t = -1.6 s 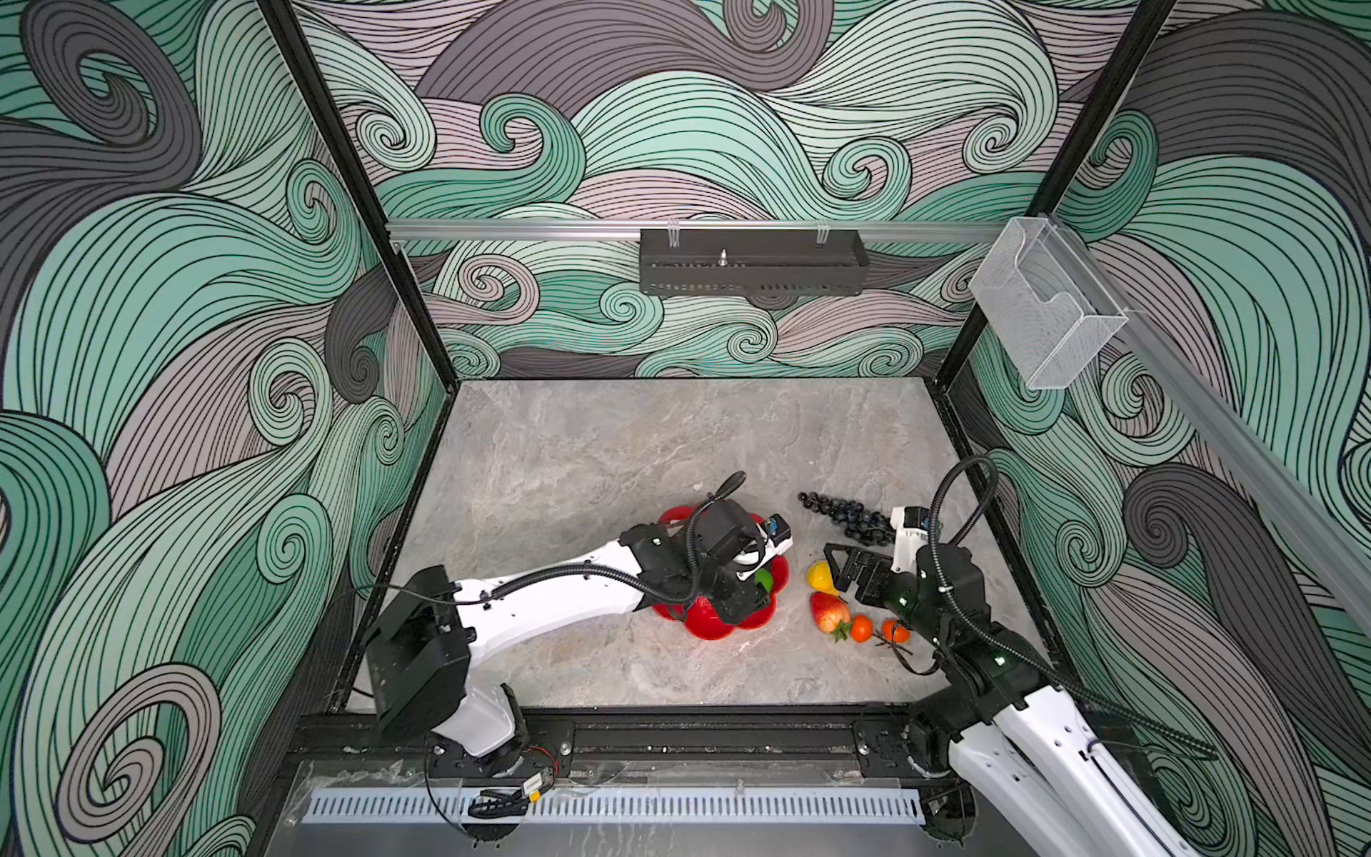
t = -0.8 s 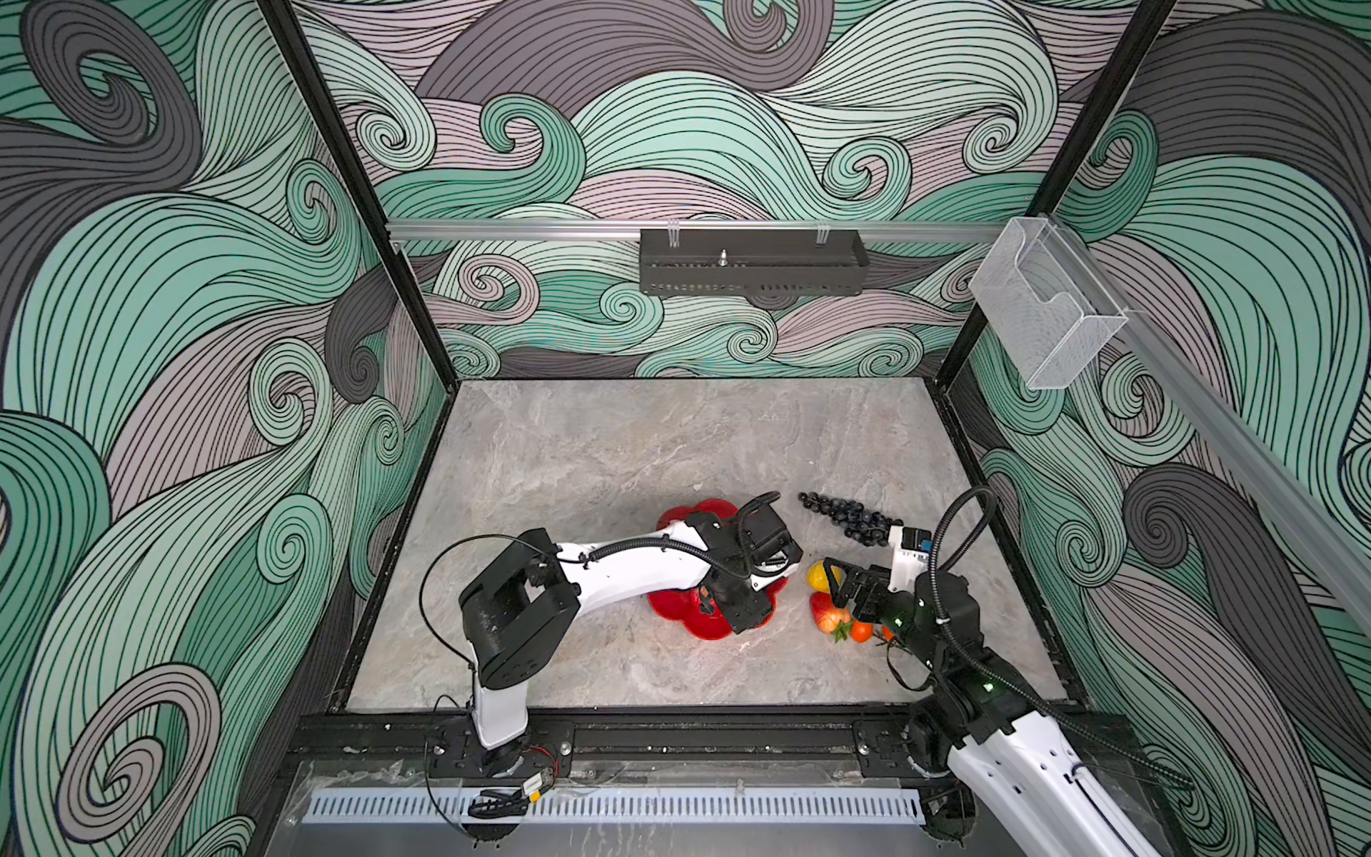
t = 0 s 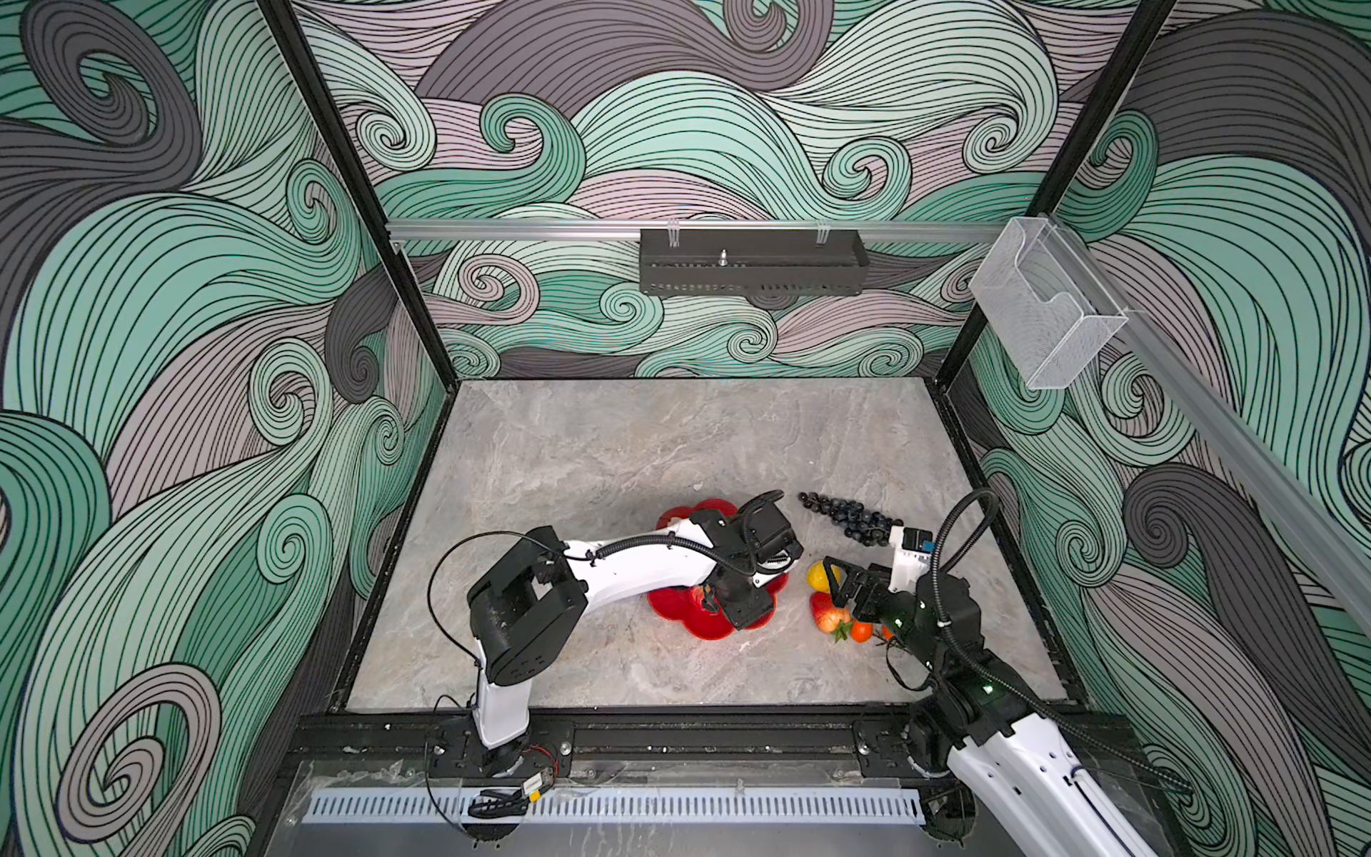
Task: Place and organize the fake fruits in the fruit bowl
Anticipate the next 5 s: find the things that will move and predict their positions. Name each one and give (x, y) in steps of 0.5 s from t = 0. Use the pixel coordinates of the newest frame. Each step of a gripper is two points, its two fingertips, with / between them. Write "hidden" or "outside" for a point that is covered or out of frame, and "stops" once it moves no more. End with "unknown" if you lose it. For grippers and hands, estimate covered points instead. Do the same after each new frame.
small round yellow fruit: (820, 576) (820, 576) (820, 576) (820, 576) (820, 576) (820, 576) hidden (820, 576) (820, 576) (806, 564) (781, 550)
robot's left gripper: (733, 588)/(754, 619) (725, 580)/(746, 606) (715, 594)/(730, 613) (726, 595)/(737, 608) (729, 589)/(742, 605) (671, 563)/(697, 585) (625, 556)/(664, 578) (621, 554)/(662, 576) (620, 552)/(661, 573) (619, 552)/(660, 573) (652, 551)/(694, 577)
robot's right gripper: (826, 560)/(869, 567) (826, 565)/(870, 575) (826, 564)/(870, 575) (828, 564)/(872, 574) (829, 563)/(873, 573) (832, 573)/(883, 588) (819, 578)/(863, 593) (807, 569)/(846, 581) (808, 569)/(836, 577) (807, 555)/(832, 562) (770, 545)/(792, 546)

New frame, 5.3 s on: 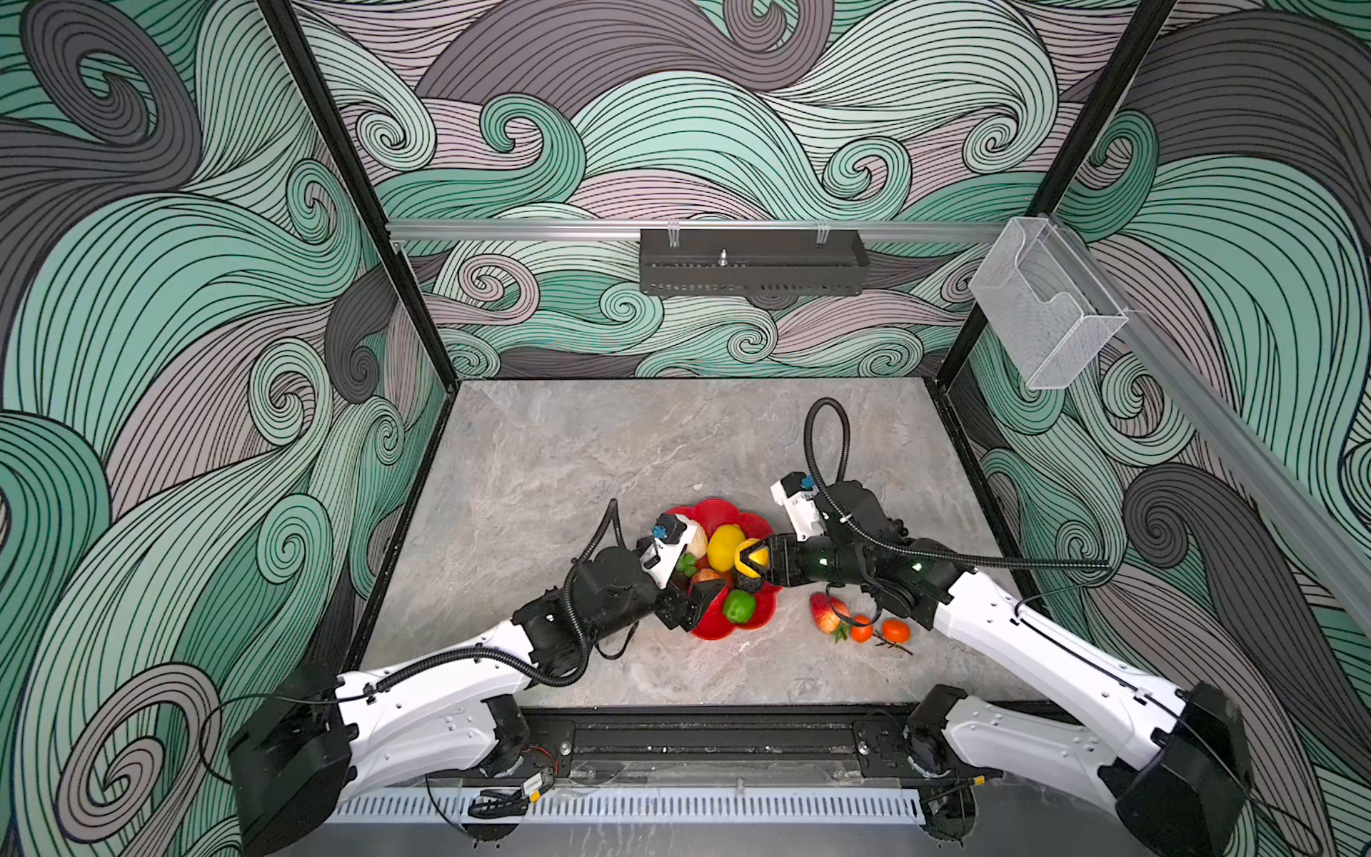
small round yellow fruit: (752, 557) (733, 567) (726, 572) (712, 565) (693, 554) (686, 551) (690, 555) (690, 554) (697, 537) (701, 555) (679, 594)
robot's left gripper: (687, 547)/(724, 581) (719, 552)/(745, 594) (724, 560)/(741, 590) (700, 538)/(724, 553) (674, 539)/(696, 533) (685, 553)/(704, 544) (686, 557)/(705, 549) (685, 558)/(704, 549) (655, 559)/(690, 548) (572, 551)/(619, 545) (547, 563)/(598, 558)
robot's right gripper: (743, 556)/(763, 554) (721, 574)/(740, 567) (713, 574)/(734, 565) (735, 552)/(769, 535) (723, 574)/(750, 549) (709, 573)/(723, 552) (709, 575)/(718, 560) (712, 571)/(713, 570) (716, 562)/(716, 561) (722, 580)/(723, 579) (704, 611)/(705, 610)

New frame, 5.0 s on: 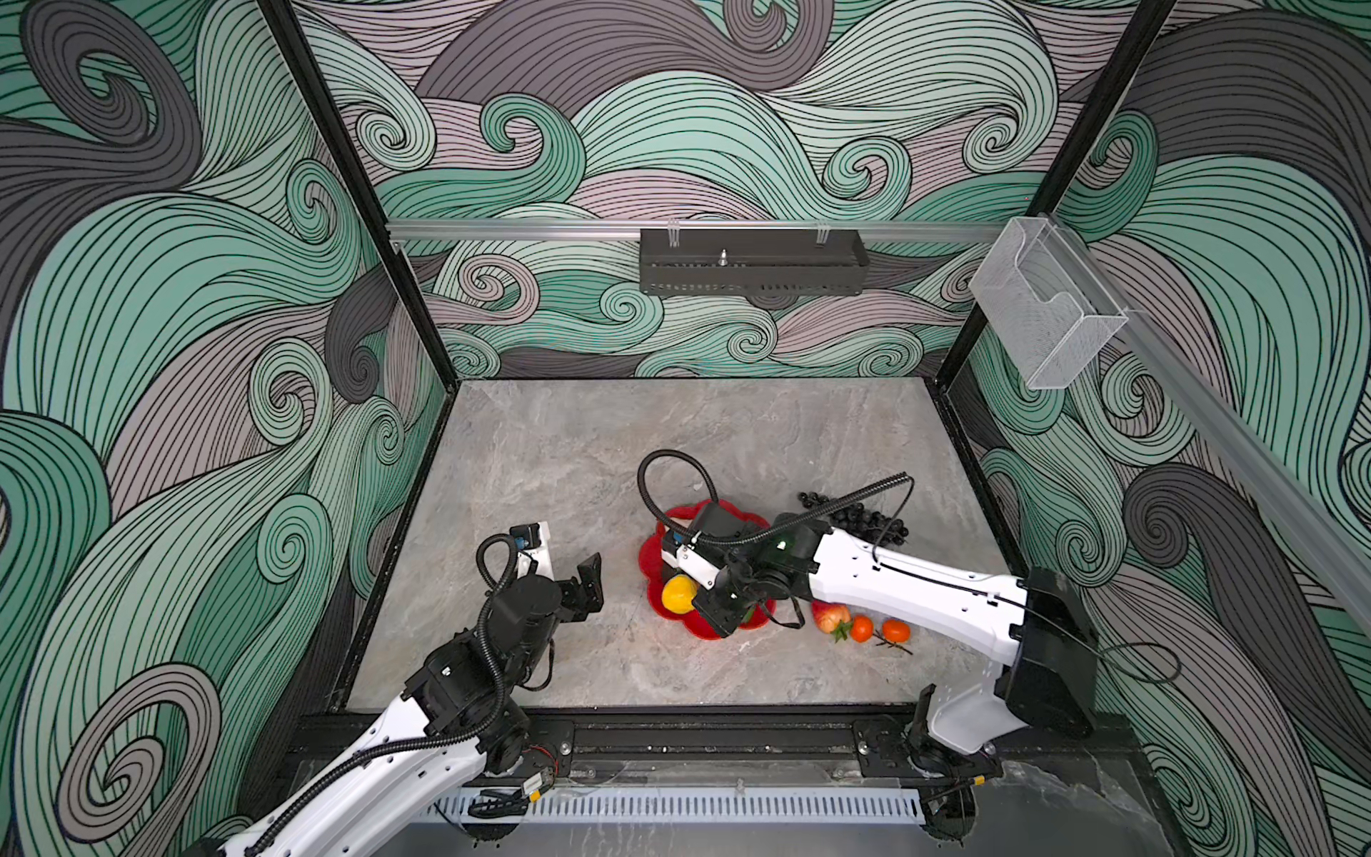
robot's right gripper: (705, 610)/(706, 609) (695, 609)/(696, 608) (694, 607)/(695, 606) (684, 604)/(690, 599) (681, 600)/(688, 594) (671, 597)/(680, 587) (703, 573)/(726, 553) (822, 583)/(858, 575) (807, 598)/(843, 594) (806, 611)/(842, 607) (805, 618)/(840, 614)

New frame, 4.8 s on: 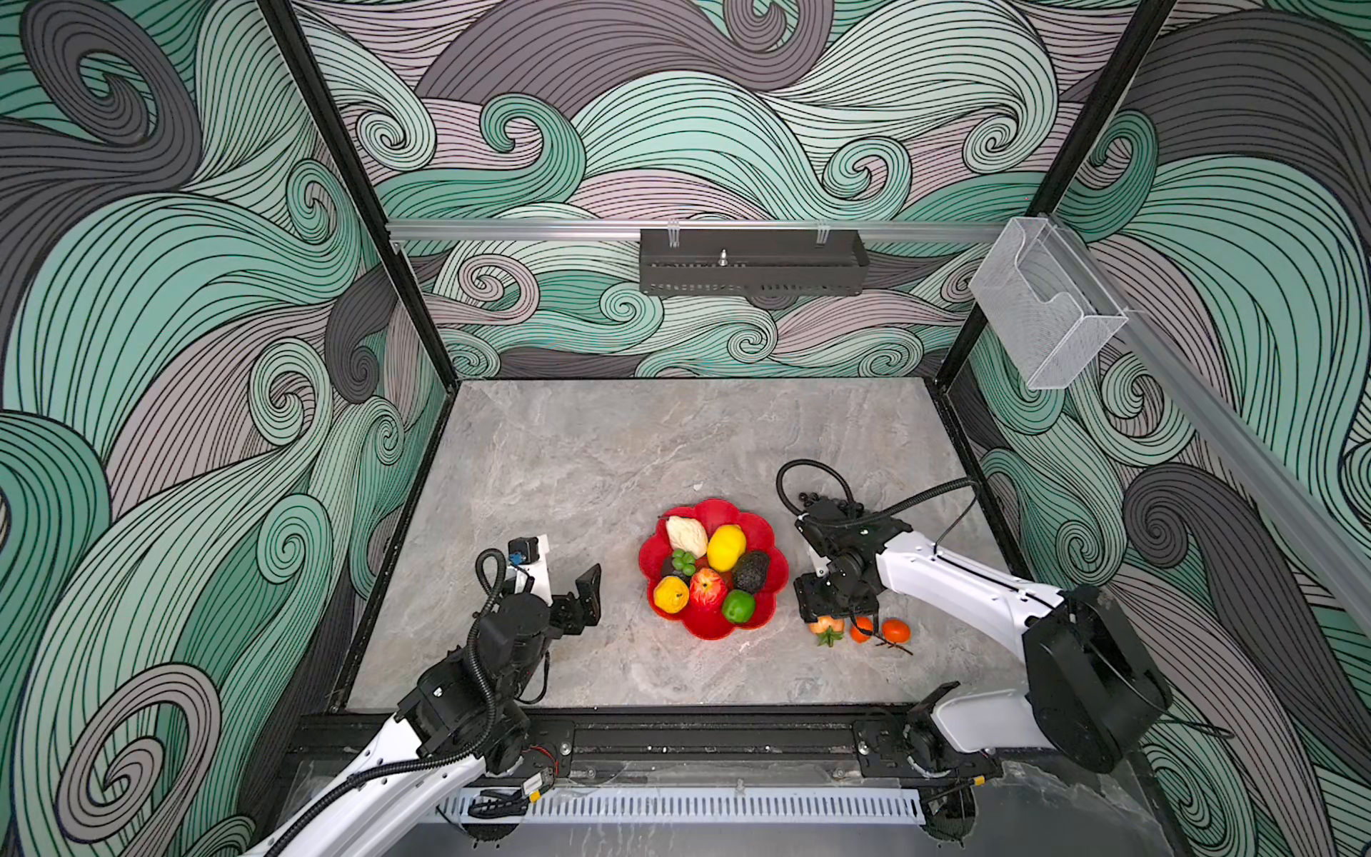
red strawberry with green leaves: (825, 619) (811, 592) (797, 566) (719, 566) (683, 563) (678, 561) (668, 560) stops
robot's left gripper: (548, 568)/(599, 568) (548, 568)/(599, 568) (592, 561)/(640, 561) (653, 550)/(690, 544) (667, 557)/(692, 549) (673, 555)/(688, 550) (664, 549)/(679, 543) (646, 555)/(657, 543) stops
robot's right gripper: (803, 615)/(840, 610) (807, 619)/(837, 615) (784, 575)/(811, 564) (701, 576)/(719, 554) (669, 575)/(686, 551) (668, 573)/(687, 550) (670, 571)/(698, 543) (679, 580)/(692, 566) (670, 584)/(678, 573) stops

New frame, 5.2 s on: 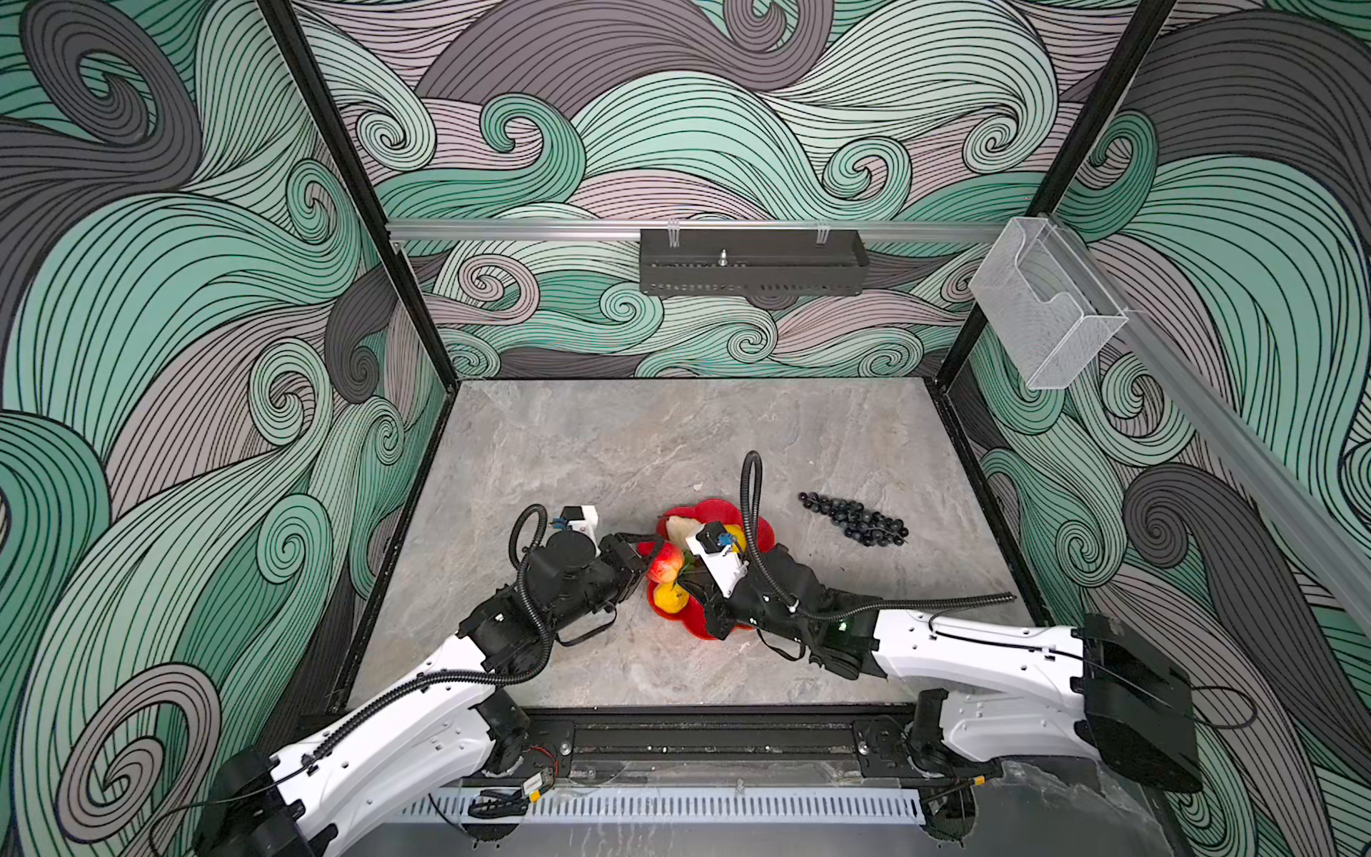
red strawberry with green leaves: (664, 563) (688, 570) (709, 601) (718, 623) (711, 624) stops
robot's left gripper: (653, 556)/(662, 542) (616, 552)/(649, 529) (541, 554)/(592, 542) (530, 568)/(585, 560) stops
robot's right gripper: (678, 578)/(679, 577) (708, 587)/(709, 586) (744, 627)/(745, 626) (742, 635)/(743, 634) (730, 635)/(731, 634) (724, 632)/(727, 630) (717, 632)/(732, 622) (755, 605)/(782, 592) (847, 617)/(883, 622) (847, 619)/(877, 626) (844, 621)/(872, 626)

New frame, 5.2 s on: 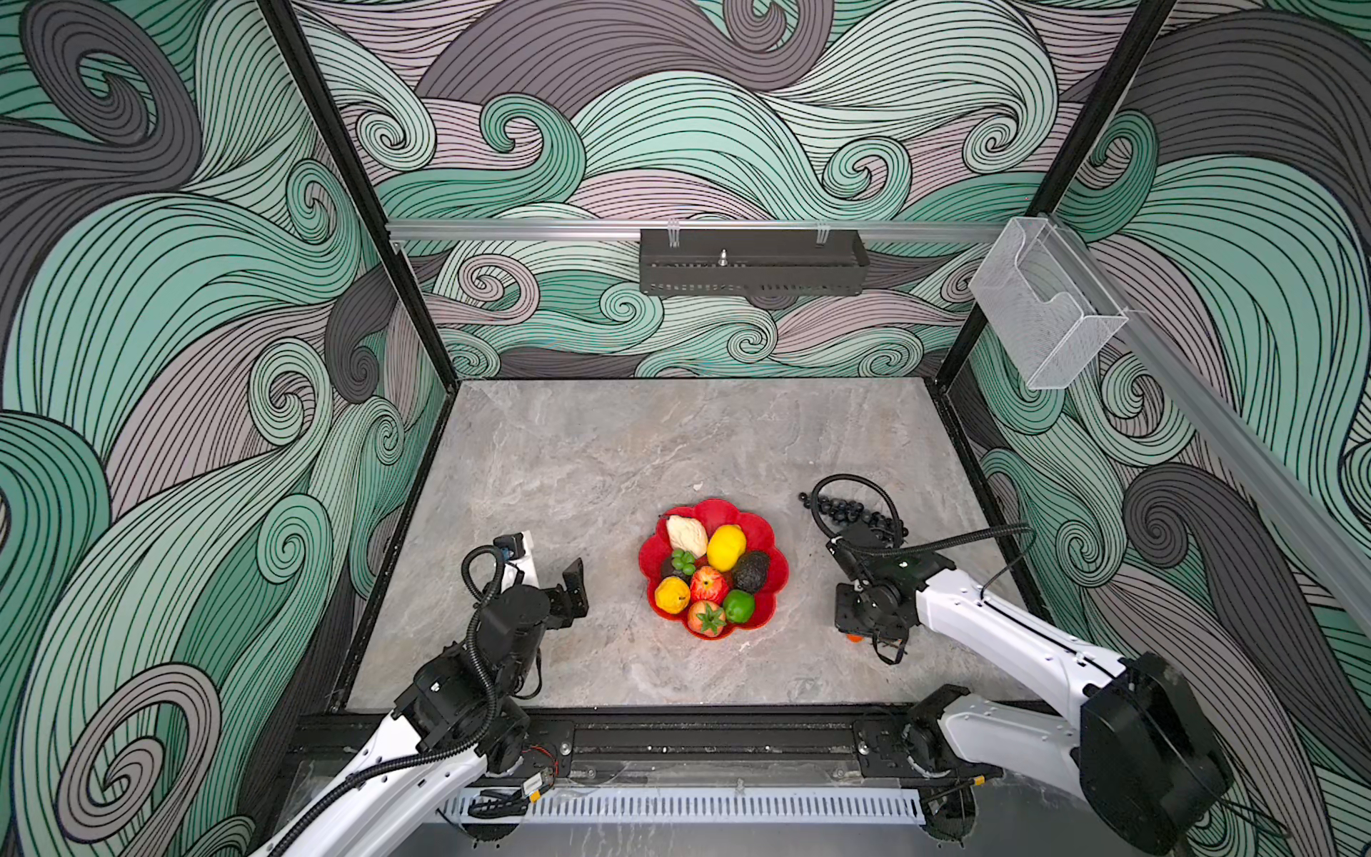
pair of small oranges on a stem: (872, 630) (868, 623) hidden hidden hidden hidden hidden (662, 551) stops
robot's right gripper: (845, 621)/(868, 626) (844, 613)/(860, 615) (801, 576)/(816, 573) (734, 577)/(746, 568) (666, 563)/(677, 553) (656, 572)/(666, 561) (647, 575)/(664, 554) (656, 563)/(676, 541) (786, 508)/(813, 501) (877, 518)/(898, 532) (906, 529)/(912, 546)

